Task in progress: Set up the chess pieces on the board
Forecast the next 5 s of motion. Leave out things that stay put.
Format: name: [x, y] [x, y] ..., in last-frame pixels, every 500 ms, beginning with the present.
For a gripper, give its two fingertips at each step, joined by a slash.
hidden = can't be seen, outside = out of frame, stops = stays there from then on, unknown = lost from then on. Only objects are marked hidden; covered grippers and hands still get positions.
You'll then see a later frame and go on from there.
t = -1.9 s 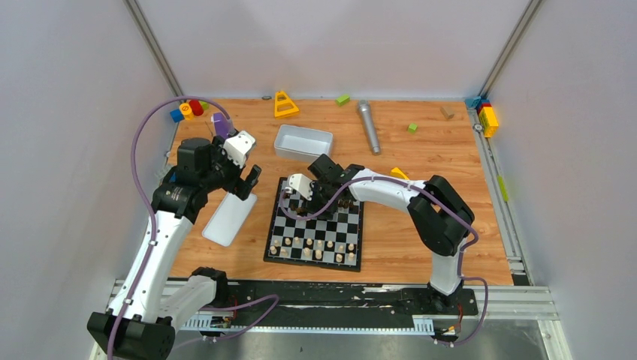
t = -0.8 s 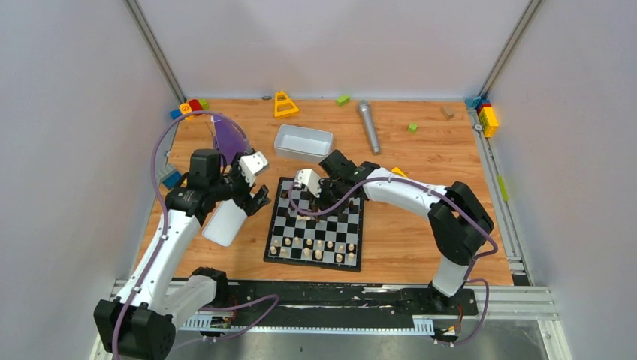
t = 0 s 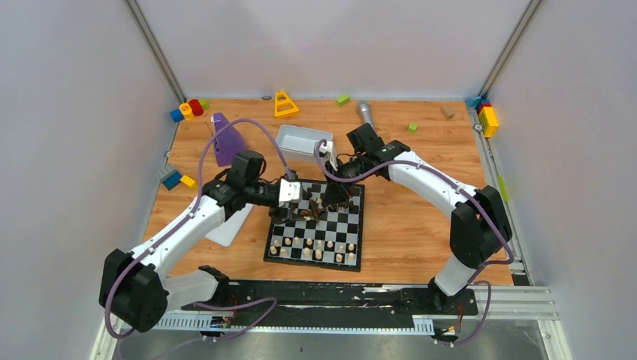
light wooden chess pawn: [320, 202] hidden hidden [329, 191] [333, 187] [340, 180] [341, 182] [333, 199] [325, 216] hidden hidden
robot's left gripper: [307, 195]/[305, 219] [323, 196]/[320, 213] [323, 203]/[322, 207] [321, 198]/[321, 198] [336, 188]/[336, 188] [342, 179]/[342, 179] [343, 177]/[343, 177] [337, 174]/[339, 186] [269, 145]/[286, 164] [229, 144]/[255, 157] [224, 145]/[250, 158]
robot's right gripper: [323, 204]/[323, 201] [322, 207]/[322, 204] [323, 207]/[323, 205] [332, 191]/[336, 179] [349, 172]/[353, 160] [346, 177]/[348, 171] [345, 178]/[346, 174] [346, 177]/[347, 176] [333, 206]/[334, 203] [329, 243]/[329, 240] [335, 249]/[334, 246]

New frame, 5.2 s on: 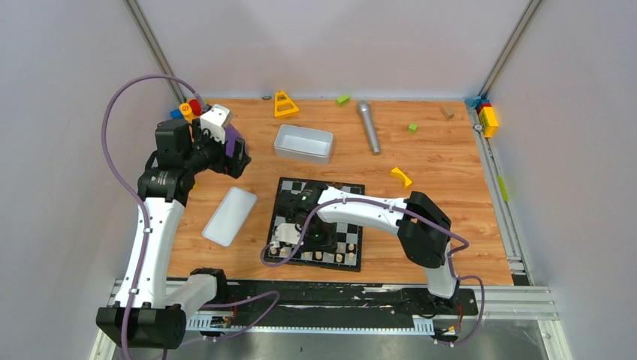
robot's right gripper: [334, 251]/[333, 248] [332, 254]/[332, 250] [333, 256]/[332, 253] [332, 261]/[331, 248] [318, 228]/[320, 215] [303, 213]/[305, 204] [303, 217]/[305, 208] [303, 219]/[305, 213] [304, 219]/[307, 211] [304, 217]/[307, 208] [308, 224]/[310, 215]

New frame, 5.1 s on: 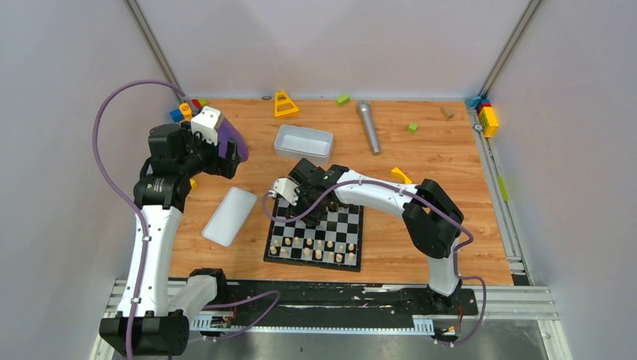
tall light wooden chess piece: hidden hidden hidden [303, 214] [307, 204] [312, 203] [312, 202] [316, 196] [328, 174] [331, 168] [331, 168]
robot's left gripper: [212, 146]/[240, 157] [212, 146]/[240, 157] [212, 148]/[240, 158] [231, 155]/[252, 171] [281, 183]/[283, 205] [309, 198]/[306, 217] [313, 201]/[311, 211] [314, 198]/[314, 198] [327, 173]/[327, 173] [333, 169]/[333, 169] [333, 168]/[333, 168]
robot's right gripper: [309, 224]/[311, 216] [310, 227]/[312, 218] [308, 222]/[309, 219] [308, 210]/[309, 207] [314, 209]/[314, 207] [317, 208]/[317, 206] [317, 209]/[317, 206] [324, 195]/[325, 188] [336, 167]/[340, 157] [335, 165]/[337, 160] [336, 168]/[336, 166]

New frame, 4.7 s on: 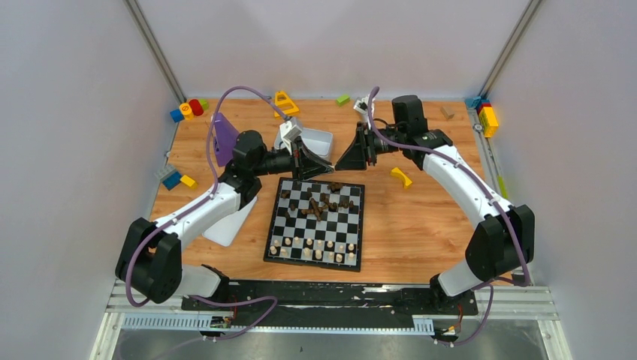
tall light wooden chess piece: [331, 168] [331, 168] [326, 185] hidden hidden hidden hidden hidden hidden hidden hidden
robot's left gripper: [333, 168]/[333, 168] [332, 167]/[333, 170] [293, 155]/[307, 175] [225, 145]/[252, 157] [200, 153]/[228, 157] stops
robot's right gripper: [335, 167]/[337, 163] [336, 168]/[336, 167] [335, 178]/[336, 176] [303, 228]/[303, 224] [298, 249]/[297, 246] [301, 250]/[300, 247] [301, 252]/[300, 249] [300, 251]/[299, 248] [299, 250]/[298, 247] [299, 252]/[298, 249] [299, 258]/[296, 243]

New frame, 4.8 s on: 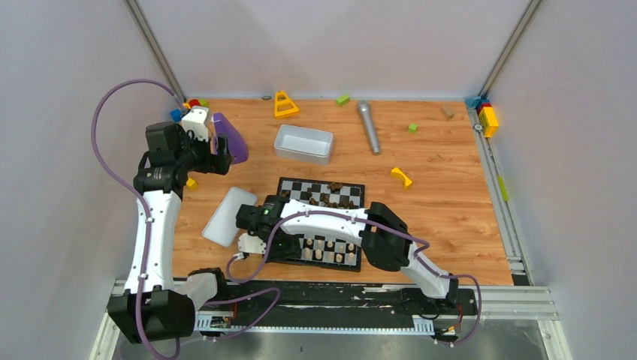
robot's left gripper: [204, 152]/[231, 157] [203, 152]/[231, 158] [207, 151]/[234, 158] [215, 148]/[241, 156] [224, 152]/[247, 160] [249, 165]/[268, 176] [253, 167]/[272, 179] stops
robot's right gripper: [299, 255]/[297, 246] [294, 256]/[292, 237] [296, 204]/[300, 182] [325, 159]/[338, 138] [354, 141]/[371, 127] [349, 178]/[360, 168] [349, 205]/[355, 194] [351, 206]/[353, 200] [351, 207]/[353, 203] [351, 205]/[352, 203] [354, 203]/[356, 200]

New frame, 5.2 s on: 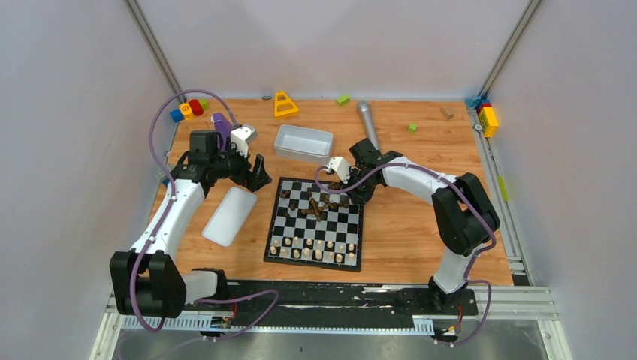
dark brown chess piece: [344, 205] [344, 205] [344, 205] [344, 205] [345, 201] [352, 191] stops
robot's right gripper: [355, 202]/[356, 199] [350, 204]/[356, 192] [344, 203]/[348, 192] [345, 205]/[347, 200] [345, 201]/[346, 198] [349, 186]/[351, 183] [353, 188]/[355, 186] [349, 191]/[355, 180] [339, 196]/[343, 185] [340, 203]/[342, 195] [341, 203]/[342, 200]

